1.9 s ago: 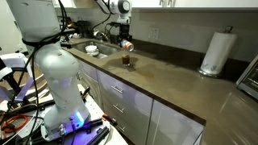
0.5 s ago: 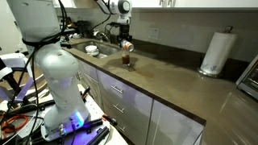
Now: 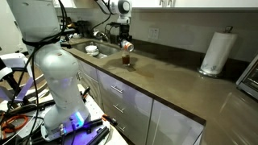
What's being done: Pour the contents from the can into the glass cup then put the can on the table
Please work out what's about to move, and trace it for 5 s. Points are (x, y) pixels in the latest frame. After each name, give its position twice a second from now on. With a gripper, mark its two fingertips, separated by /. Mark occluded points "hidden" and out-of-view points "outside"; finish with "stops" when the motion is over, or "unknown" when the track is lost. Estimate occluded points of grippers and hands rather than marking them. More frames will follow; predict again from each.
white and orange can: (127, 45) (126, 44) (124, 42) (124, 42) (125, 42) (127, 43) (128, 43) (129, 42) stops
gripper: (121, 48)/(126, 48) (120, 47)/(125, 47) (118, 47)/(124, 47) (118, 47)/(124, 47) (119, 47)/(124, 47) (122, 47)/(128, 47) (122, 47)/(128, 47) (123, 47)/(129, 47) stops

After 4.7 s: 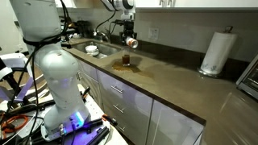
white and orange can: (131, 42) (131, 42) (130, 42) (130, 43) (131, 44) (129, 42) (127, 39) stops
gripper: (125, 46)/(131, 46) (125, 46)/(131, 46) (124, 47)/(129, 47) (125, 47)/(130, 47) (125, 48)/(130, 48) (123, 47)/(128, 47) (121, 43)/(126, 43) stops

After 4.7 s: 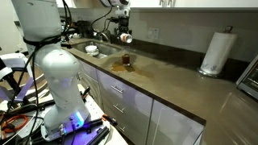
white and orange can: (126, 38) (126, 37) (127, 36) (127, 36) (128, 35) (128, 34) (129, 34) (130, 35) (132, 37) (135, 40) (137, 43)
gripper: (120, 43)/(126, 43) (121, 43)/(126, 43) (121, 43)/(126, 43) (122, 42)/(127, 42) (123, 42)/(128, 42) (123, 42)/(128, 41) (124, 41)/(129, 41) (124, 41)/(129, 41) (127, 44)/(132, 43) (129, 46)/(134, 44) (134, 49)/(138, 46)

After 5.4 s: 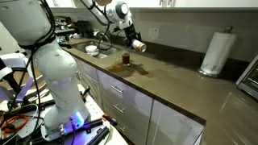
white and orange can: (139, 46) (139, 46) (139, 46) (139, 46) (140, 46) (144, 48) (145, 48) (146, 49) stops
gripper: (133, 50)/(138, 47) (133, 50)/(138, 47) (133, 50)/(138, 47) (134, 50)/(138, 47) (134, 49)/(139, 47) (139, 50)/(144, 47) (144, 49)/(149, 45) (143, 48)/(149, 45) (143, 48)/(149, 45) (143, 48)/(148, 44) (144, 44)/(150, 41)

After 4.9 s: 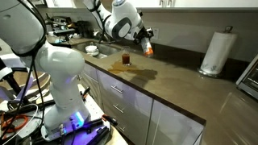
white and orange can: (147, 47) (147, 49) (148, 50) (149, 51) (151, 52) (154, 51) (155, 51) (156, 51) (158, 50) (156, 55) (156, 56)
gripper: (143, 44)/(149, 41) (145, 45)/(152, 43) (146, 46)/(152, 44) (146, 46)/(152, 45) (148, 45)/(155, 44) (153, 43)/(160, 42) (153, 42)/(160, 42) (154, 42)/(161, 42) (155, 42)/(162, 42) (155, 46)/(161, 47) (155, 48)/(161, 49)

